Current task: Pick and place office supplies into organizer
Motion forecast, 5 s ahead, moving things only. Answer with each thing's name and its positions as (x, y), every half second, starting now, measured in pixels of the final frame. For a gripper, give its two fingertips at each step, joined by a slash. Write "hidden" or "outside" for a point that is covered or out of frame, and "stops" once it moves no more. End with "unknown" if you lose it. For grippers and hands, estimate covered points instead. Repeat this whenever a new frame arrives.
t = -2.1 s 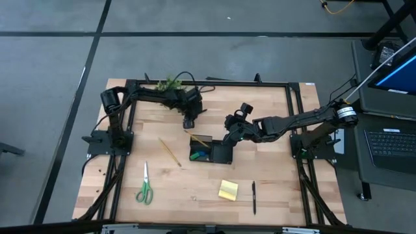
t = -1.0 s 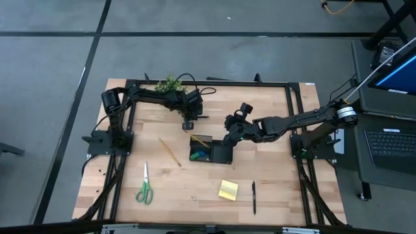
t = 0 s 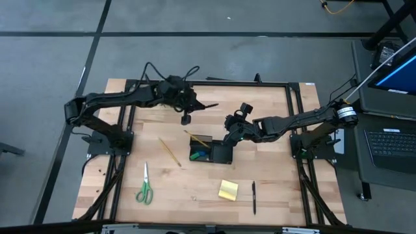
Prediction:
robot's left gripper: (204, 108)/(204, 109) (209, 124)/(209, 125) (205, 131)/(205, 132) (209, 136)/(209, 137) (209, 138)/(210, 139) (206, 139)/(206, 139) (206, 138)/(206, 141) (206, 140)/(207, 144) (203, 148)/(203, 152) (193, 157)/(193, 157) (182, 157)/(182, 157)
robot's right gripper: (226, 118)/(227, 117) (226, 118)/(227, 117) (226, 119)/(227, 118) (225, 126)/(226, 125) (225, 129)/(225, 128) (225, 130)/(225, 129) (225, 130)/(225, 129) (225, 130)/(225, 129) (222, 136)/(223, 135) (224, 146)/(224, 145) (223, 147)/(223, 146)

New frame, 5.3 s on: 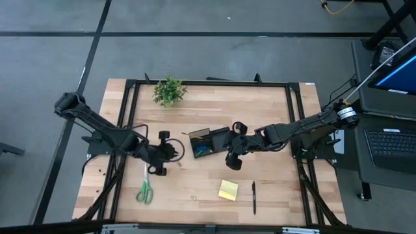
yellow pencil: (170, 152) (170, 152) (170, 152) (170, 152) (169, 152) (177, 158) (182, 150) (187, 142) (192, 134) (198, 134) (200, 133)
robot's left gripper: (178, 154)/(178, 155) (176, 152)/(174, 155) (172, 155)/(170, 157) (171, 155)/(170, 157) (175, 156)/(174, 157) (180, 161)/(180, 161) (189, 157)/(189, 157) (195, 143)/(195, 144) (197, 128)/(197, 128) (203, 128)/(204, 129) (205, 129)/(205, 130)

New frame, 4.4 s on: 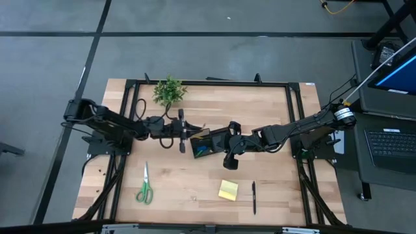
yellow pencil: (197, 134) (200, 133) (201, 133) (203, 136) (204, 139) stops
robot's left gripper: (203, 129)/(203, 130) (205, 129)/(205, 129) (205, 128)/(205, 130) (205, 127)/(206, 130) (201, 140)/(201, 144) (192, 151)/(192, 156) stops
robot's right gripper: (217, 146)/(217, 144) (217, 146)/(217, 144) (217, 146)/(217, 144) (217, 146)/(217, 144) (217, 146)/(217, 144) (225, 156)/(225, 155) (244, 172)/(244, 172) (253, 188)/(253, 188) (253, 198)/(258, 194) (253, 197)/(259, 193) (254, 192)/(256, 191)

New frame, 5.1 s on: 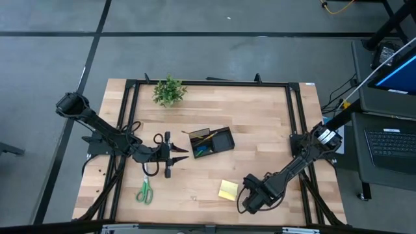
black pen: hidden hidden (237, 162) (220, 148) (208, 140) (198, 139) (194, 139) stops
robot's left gripper: (189, 152)/(189, 157) (189, 152)/(189, 157) (189, 153)/(189, 157) (188, 161)/(188, 166) stops
robot's right gripper: (254, 191)/(254, 190) (247, 185)/(248, 184) (233, 159)/(234, 158) (215, 140)/(216, 139) (206, 133)/(206, 132) (193, 133)/(193, 132) (189, 133)/(190, 132) (190, 135)/(192, 132) (189, 136)/(191, 131) (200, 132)/(202, 126) (213, 161)/(214, 157)

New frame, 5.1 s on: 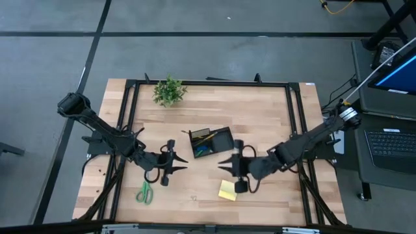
robot's right gripper: (218, 166)/(218, 163) (227, 183)/(227, 181) (228, 196)/(228, 196) (234, 203)/(234, 202) (229, 210)/(229, 210) (231, 206)/(231, 206) (231, 207)/(231, 204) (229, 210)/(228, 203) (228, 207)/(228, 200) (230, 199)/(230, 193) (232, 196)/(232, 190)

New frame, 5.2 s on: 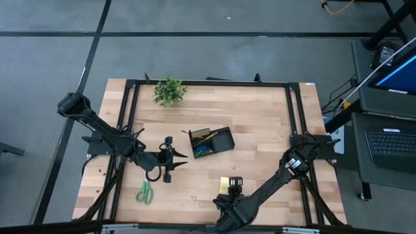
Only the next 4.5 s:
yellow sticky note pad: (228, 186) (228, 187) (231, 181) (231, 180) (230, 176) (227, 171) (224, 165) (229, 148) (224, 142) (220, 140)
robot's right gripper: (232, 195)/(233, 190) (233, 196)/(233, 190) (237, 190)/(238, 185) (237, 187)/(237, 186) (238, 184)/(238, 184) (234, 182)/(234, 182) (231, 170)/(231, 170) (237, 153)/(237, 152) (231, 145)/(231, 145) (227, 143)/(227, 142)

